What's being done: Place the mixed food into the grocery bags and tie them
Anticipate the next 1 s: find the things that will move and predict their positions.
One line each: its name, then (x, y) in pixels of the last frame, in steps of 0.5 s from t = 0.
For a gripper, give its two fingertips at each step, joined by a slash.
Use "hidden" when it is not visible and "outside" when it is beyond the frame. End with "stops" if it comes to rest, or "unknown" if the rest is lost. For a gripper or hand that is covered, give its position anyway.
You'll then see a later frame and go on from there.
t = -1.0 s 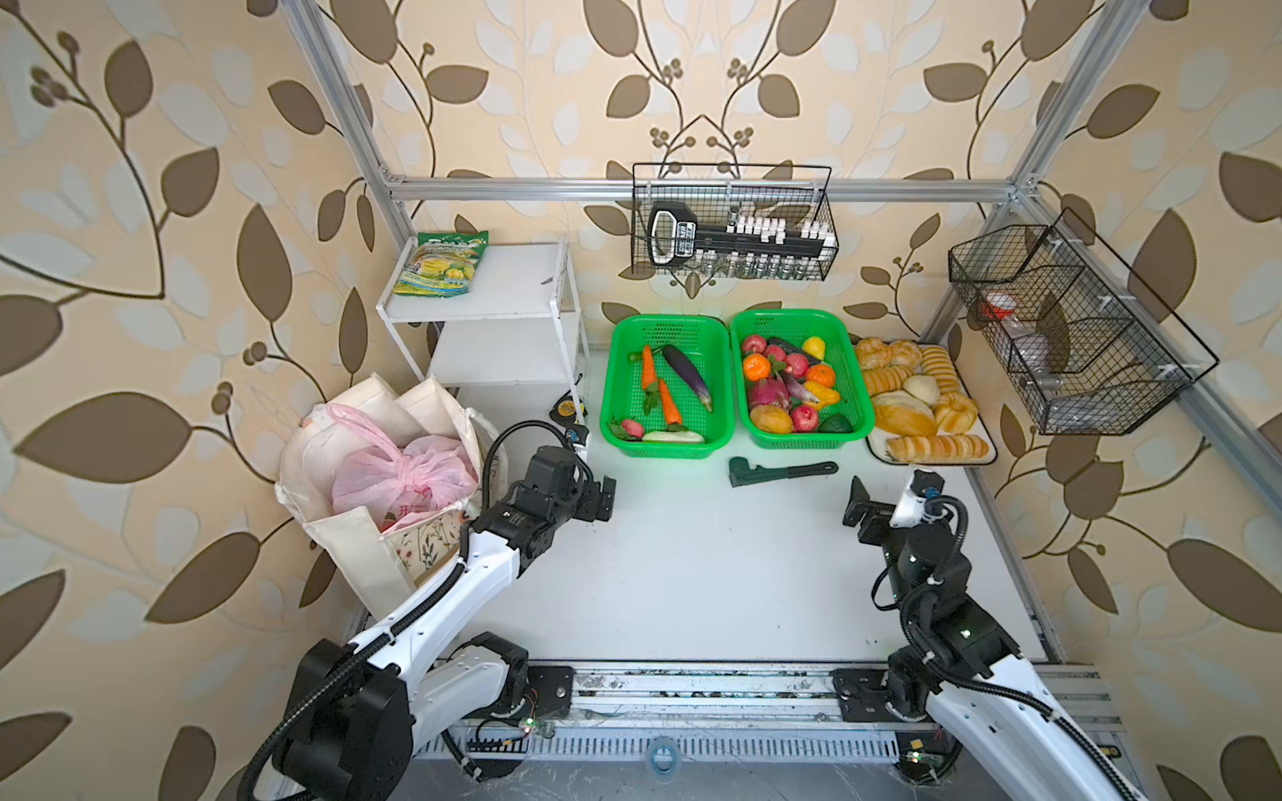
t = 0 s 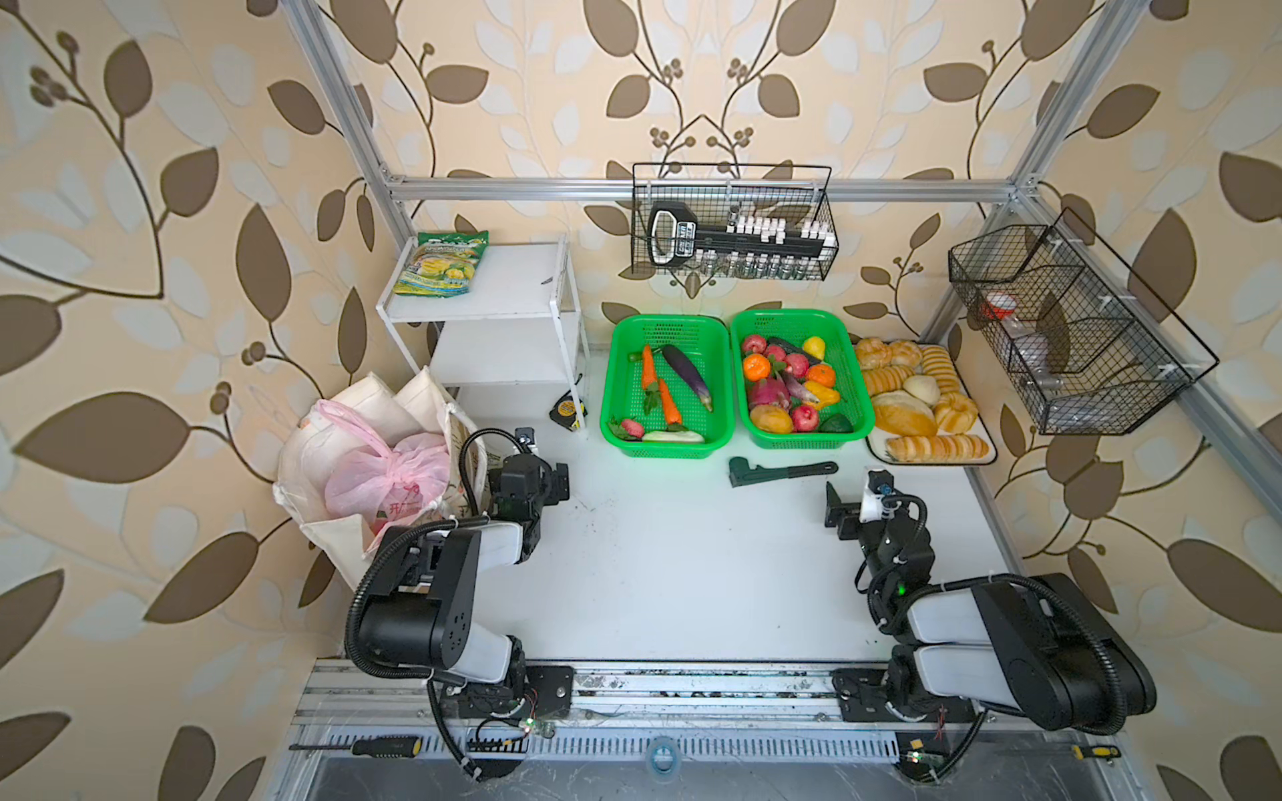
robot's right gripper: (830, 484)/(878, 481) (840, 475)/(893, 475) (845, 459)/(898, 464)

